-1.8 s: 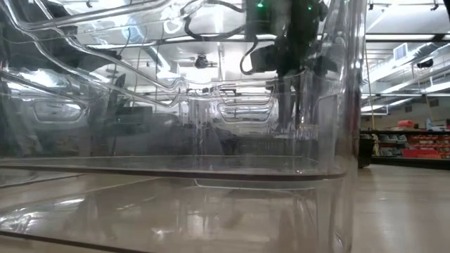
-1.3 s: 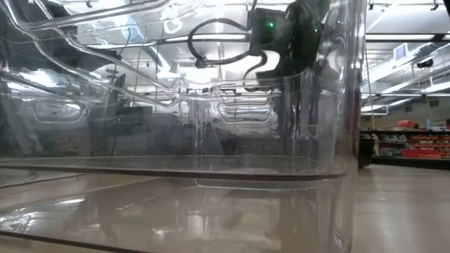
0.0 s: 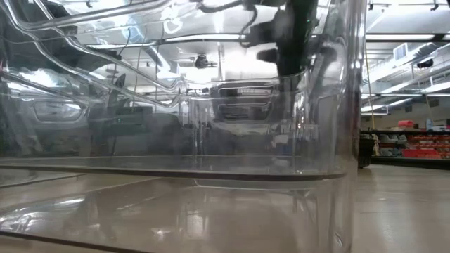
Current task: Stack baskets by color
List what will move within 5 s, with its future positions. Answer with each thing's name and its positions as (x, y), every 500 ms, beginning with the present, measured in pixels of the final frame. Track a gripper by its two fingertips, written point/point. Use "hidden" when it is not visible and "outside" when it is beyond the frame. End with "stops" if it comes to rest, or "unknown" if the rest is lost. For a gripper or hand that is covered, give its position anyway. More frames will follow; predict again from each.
robot's left gripper: (120, 58)/(117, 53) (120, 58)/(117, 53) (120, 58)/(117, 53) (120, 58)/(117, 53) (120, 58)/(117, 53) (120, 52)/(117, 47) (120, 54)/(117, 46) (118, 49)/(114, 39) (109, 34)/(102, 22) (66, 56)/(52, 39) (44, 18)/outside
robot's right gripper: (287, 102)/(287, 102) (354, 94)/(353, 94) (364, 119)/(363, 119) (364, 123)/(354, 121) (350, 106)/(339, 104) (351, 100)/(338, 99) (324, 91)/(325, 96) (278, 53)/(277, 64) (293, 34)/(290, 49) (293, 22)/(289, 37) (294, 20)/(289, 35)

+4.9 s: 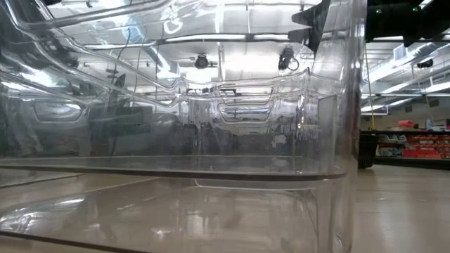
clear plastic bin: (46, 119) (46, 119) (46, 119) (46, 118) (45, 115) (44, 112) (42, 102) (41, 98) (39, 95) (39, 89) (49, 67)
robot's left gripper: (51, 28)/(32, 6) outside outside outside outside outside outside outside outside outside outside
robot's right gripper: (294, 20)/(289, 35) (294, 20)/(289, 35) (294, 16)/(289, 31) (295, 5)/(289, 23) (297, 3)/(290, 22) (291, 12)/(286, 30) (291, 9)/(285, 27) stops

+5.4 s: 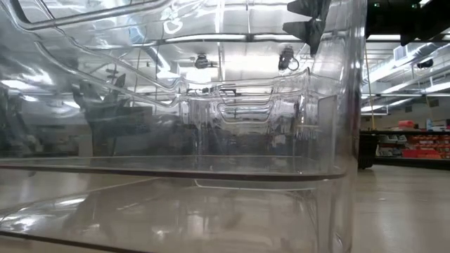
clear plastic bin: (172, 137) (172, 137) (172, 137) (155, 133) (141, 130) (141, 128) (141, 128) (141, 128) (134, 124) (127, 122) (122, 121)
clear plastic bin: (177, 91) (177, 91) (177, 91) (160, 90) (147, 89) (146, 89) (146, 89) (146, 89) (141, 87) (131, 87) (125, 87)
clear plastic bin: (69, 44) (103, 40) (137, 36) (146, 44) (148, 52) (149, 53) (149, 53) (148, 53) (141, 49) (131, 46) (125, 46)

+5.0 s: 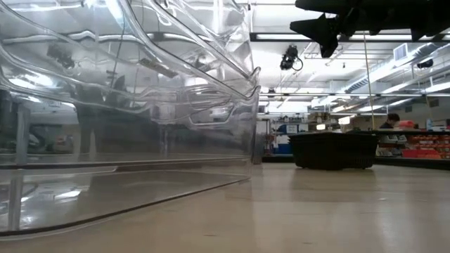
clear plastic bin: (122, 121) (119, 120) (116, 118) stops
clear plastic bin: (125, 87) (120, 87) (117, 86) stops
clear plastic bin: (125, 46) (122, 50) (118, 53) (114, 62) (112, 70) stops
robot's left gripper: outside outside outside outside outside outside outside outside (88, 24)/(73, 20) (81, 53)/(71, 52) (91, 80)/(88, 79)
robot's right gripper: (294, 6)/(288, 26) (294, 6)/(288, 26) (294, 6)/(288, 26) (294, 6)/(288, 26) (296, 3)/(289, 24) (297, 2)/(290, 23) (297, 2)/(290, 23) (296, 4)/(289, 25) (285, 19)/(281, 38) outside outside/(271, 13)

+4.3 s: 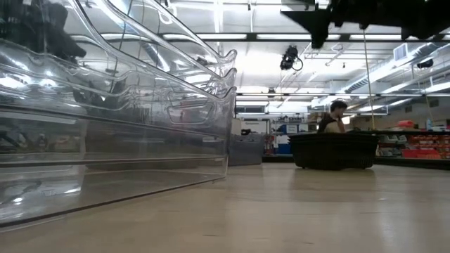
robot's left gripper: (85, 56)/(75, 57) (84, 71)/(78, 70) (91, 91)/(88, 89) (94, 97)/(85, 95) (99, 102)/(93, 99) (100, 93)/(94, 90) (98, 88)/(87, 86) (90, 87)/(74, 87) (106, 110)/(92, 112) (108, 132)/(93, 134) (104, 136)/(102, 137)
robot's right gripper: outside/(279, 11) outside/(272, 5) outside/(270, 13) outside/(270, 18) (272, 5)/(270, 22) (272, 4)/(269, 22) (270, 10)/(268, 27) stops

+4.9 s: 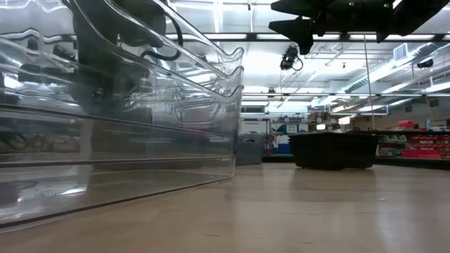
gray plastic basket: (135, 132) (133, 130) (130, 127) (128, 125) (126, 127) (123, 130) (120, 133) stops
robot's left gripper: (107, 137)/(100, 138) (99, 112)/(99, 112) (107, 84)/(106, 84) (104, 78)/(104, 78) (92, 98)/(91, 98) (91, 109)/(91, 109) (90, 108)/(88, 108) (98, 107)/(82, 106) (169, 85)/(163, 89) (203, 88)/(199, 91) (211, 109)/(207, 111)

